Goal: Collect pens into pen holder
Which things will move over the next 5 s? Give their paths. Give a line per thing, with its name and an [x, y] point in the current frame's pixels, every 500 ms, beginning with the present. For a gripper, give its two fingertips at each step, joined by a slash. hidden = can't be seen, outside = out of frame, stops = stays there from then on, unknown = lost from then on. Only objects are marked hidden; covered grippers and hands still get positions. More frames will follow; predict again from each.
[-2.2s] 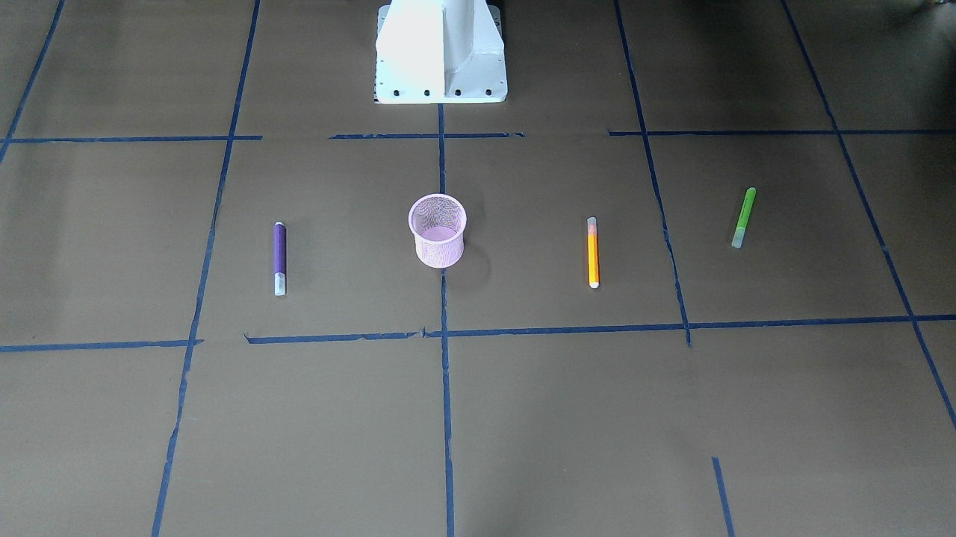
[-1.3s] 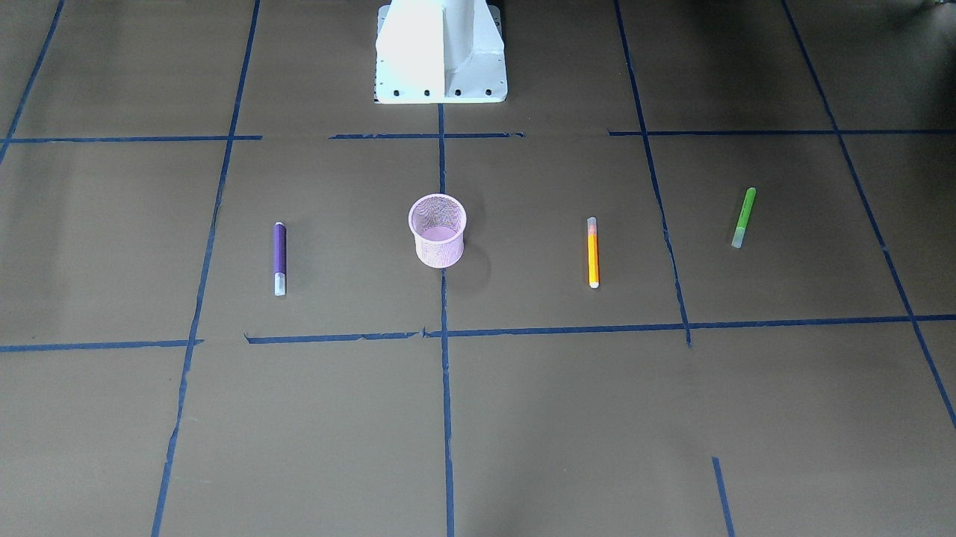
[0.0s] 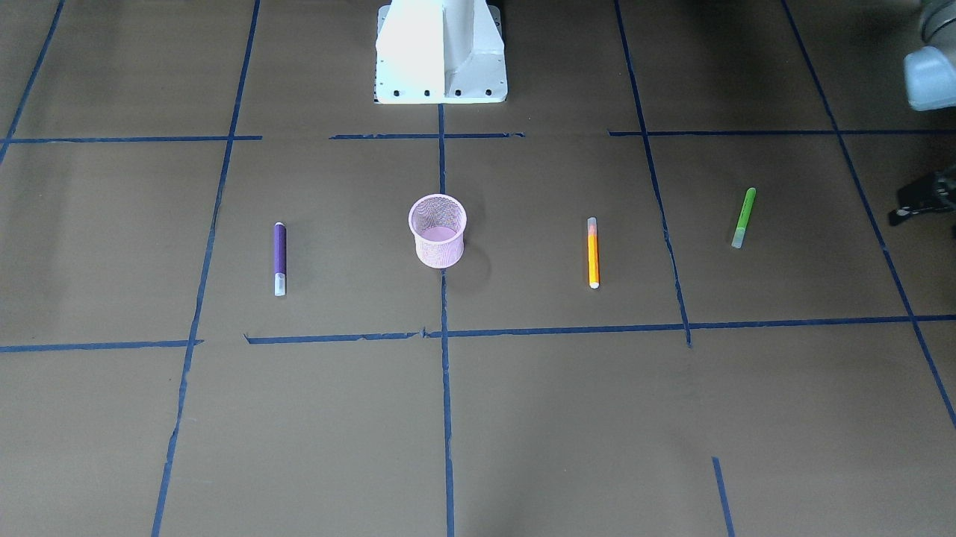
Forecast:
green highlighter pen: [744, 218] [744, 218] [744, 218] [744, 218] [744, 218] [744, 218] [744, 218] [744, 218] [744, 218] [717, 219] [673, 220]
robot's left gripper: [951, 234]/[892, 222] [850, 235]/[792, 216] [810, 238]/[758, 215] [805, 242]/[755, 219] [789, 240]/[742, 218] [774, 240]/[729, 217] [766, 241]/[725, 218] [759, 239]/[725, 221] [744, 233]/[736, 229] [742, 233]/[734, 229] [735, 234]/[727, 229]

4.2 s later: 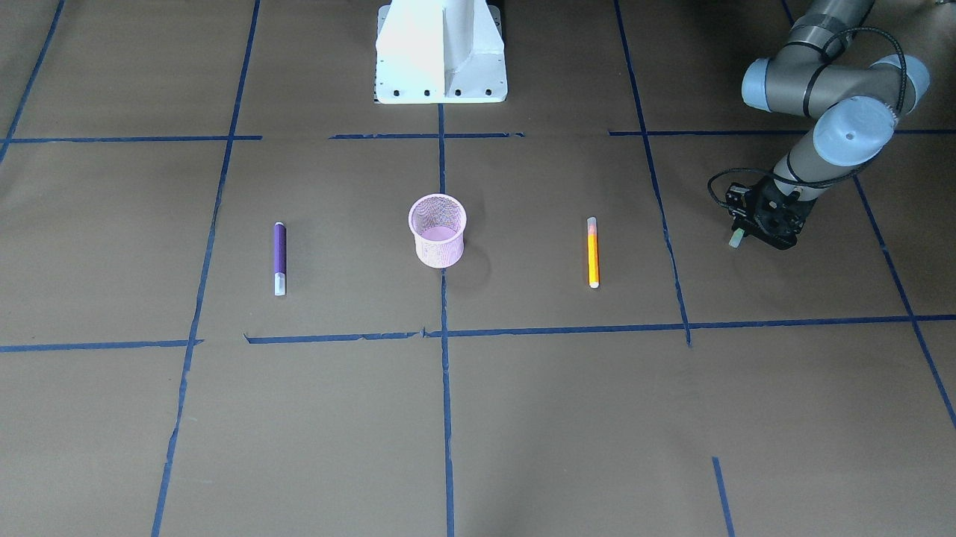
green highlighter pen: [744, 218] [699, 219] [655, 221] [611, 222] [534, 217] [473, 213] [453, 213] [433, 213] [434, 215] stops
robot's left gripper: [744, 233]/[736, 229] [741, 233]/[733, 229] [708, 237]/[700, 231] [609, 234]/[599, 228] [535, 227]/[526, 220] [454, 229]/[446, 220] [434, 222]/[427, 213] [423, 227]/[416, 218] [423, 239]/[417, 229] [426, 241]/[420, 231] [427, 233]/[421, 224]

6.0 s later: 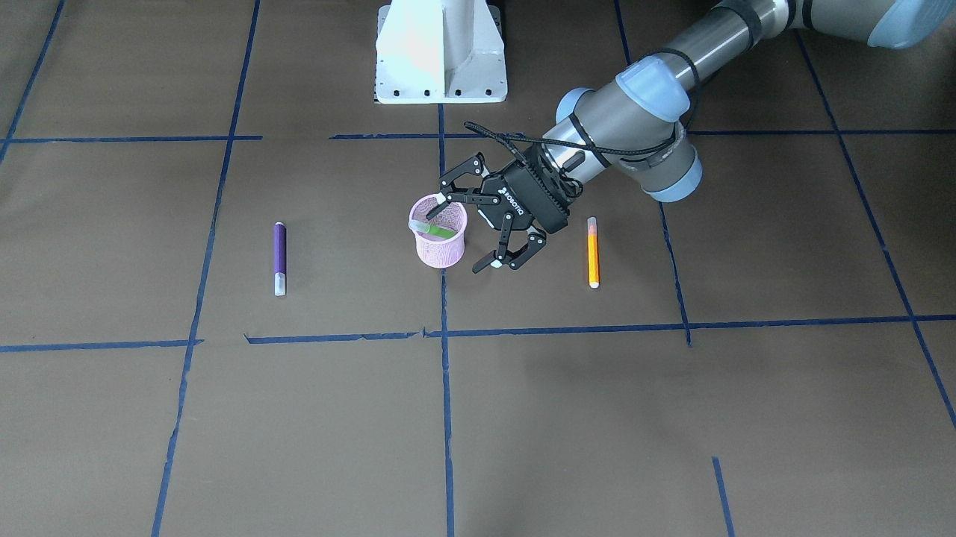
yellow highlighter pen: hidden hidden hidden hidden hidden hidden hidden [85, 333] [165, 310] [260, 271] [332, 230]
robot's left gripper: [470, 269]/[428, 220] [535, 290]/[482, 247] [566, 296]/[509, 261] [578, 302]/[521, 267] [585, 303]/[527, 268] [616, 306]/[560, 275] [658, 289]/[600, 264] [640, 253]/[586, 231] [622, 250]/[573, 228] [633, 266]/[585, 245] [633, 267]/[585, 247]
robot's right gripper: outside outside outside outside outside outside outside [26, 313]/[13, 317] [194, 284]/[181, 288] [294, 240]/[281, 245] [380, 191]/[367, 196]

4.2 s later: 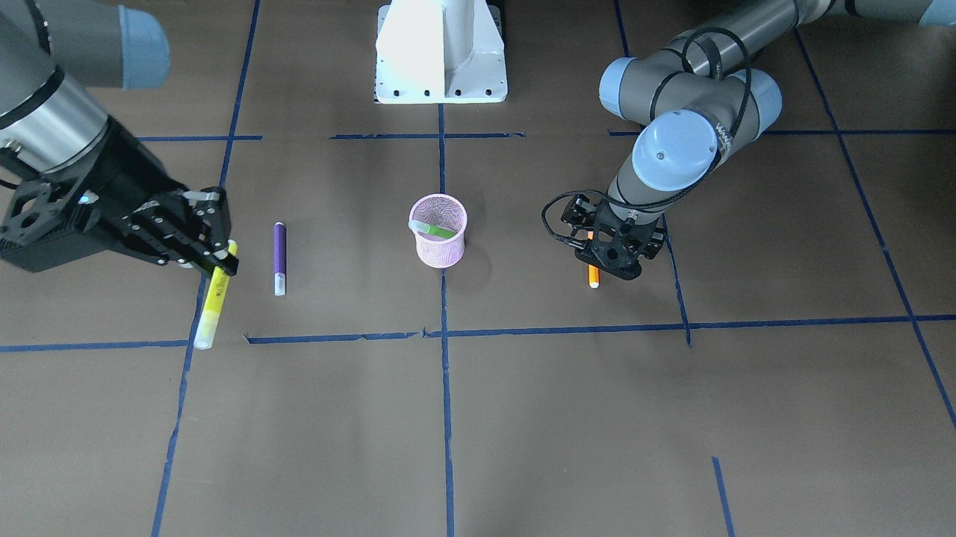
yellow highlighter pen: [217, 295] [289, 254] [361, 213] [415, 189] [429, 202] [443, 215] [451, 224] [444, 224] stops
robot's right gripper: [235, 268]/[222, 272] [336, 217]/[323, 222] [402, 185]/[388, 190] [428, 183]/[415, 188] [439, 213]/[427, 217] [453, 234]/[442, 237] [459, 221]/[448, 224] [451, 222]/[440, 225] stops

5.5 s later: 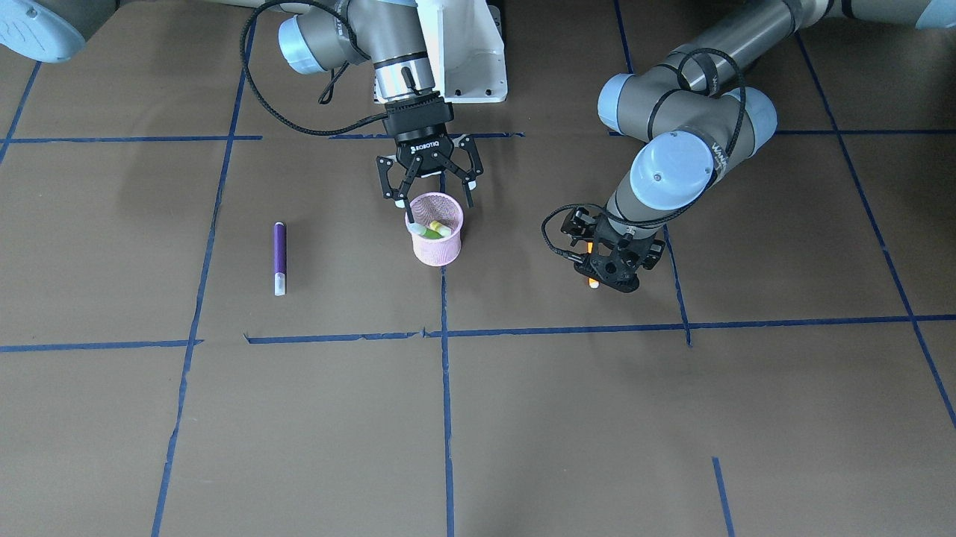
orange highlighter pen: [593, 252] [593, 252] [593, 252] [593, 252] [593, 252] [593, 252] [592, 253] [592, 253] [585, 249] [575, 240] [544, 229]
robot's left gripper: [623, 265]/[576, 244] [621, 265]/[574, 244] [621, 265]/[574, 244] [620, 263]/[573, 243] [615, 265]/[569, 244] [610, 265]/[567, 247] [595, 261]/[580, 255] [592, 260]/[583, 256] [601, 266]/[592, 262] [596, 250]/[586, 245] [543, 232]/[532, 226]
robot's right gripper: [468, 210]/[418, 223] [480, 205]/[420, 222] [428, 228]/[360, 243] [358, 240]/[292, 252] [342, 240]/[277, 251] [342, 240]/[276, 251] [343, 239]/[277, 250] [343, 239]/[277, 250] [342, 240]/[276, 251] [317, 249]/[252, 256] [306, 254]/[247, 260]

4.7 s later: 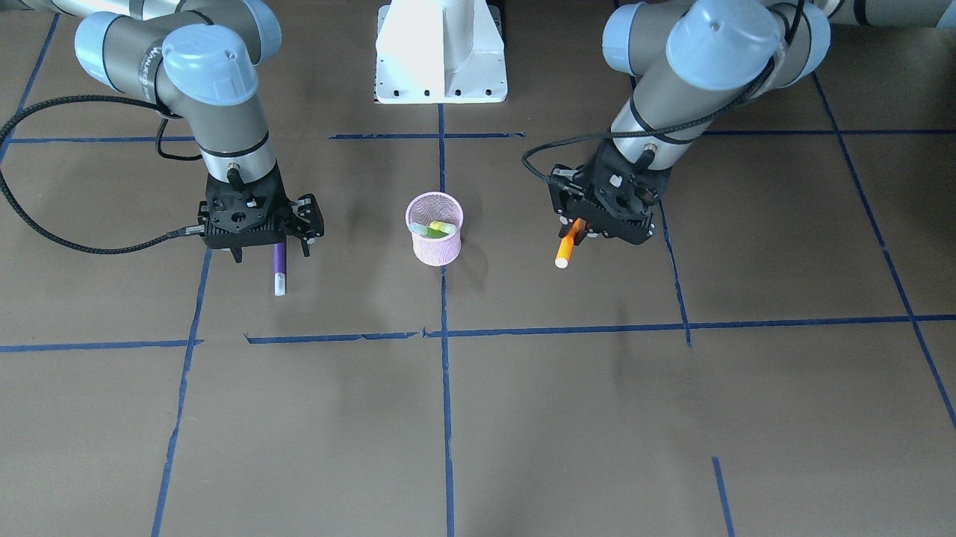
orange highlighter pen: [571, 237] [526, 223] [480, 209] [464, 198] [463, 188] [464, 211] [457, 210] [448, 208] [440, 209] [431, 211] [424, 213]
robot's left gripper: [576, 242]/[566, 236] [525, 225]/[514, 218] [488, 216]/[476, 207] [421, 189]/[411, 179] [462, 194]/[454, 185] [470, 218]/[462, 209] [464, 226]/[455, 218] [449, 216]/[441, 208] [446, 211]/[438, 204] [451, 216]/[431, 197] [465, 218]/[422, 175]

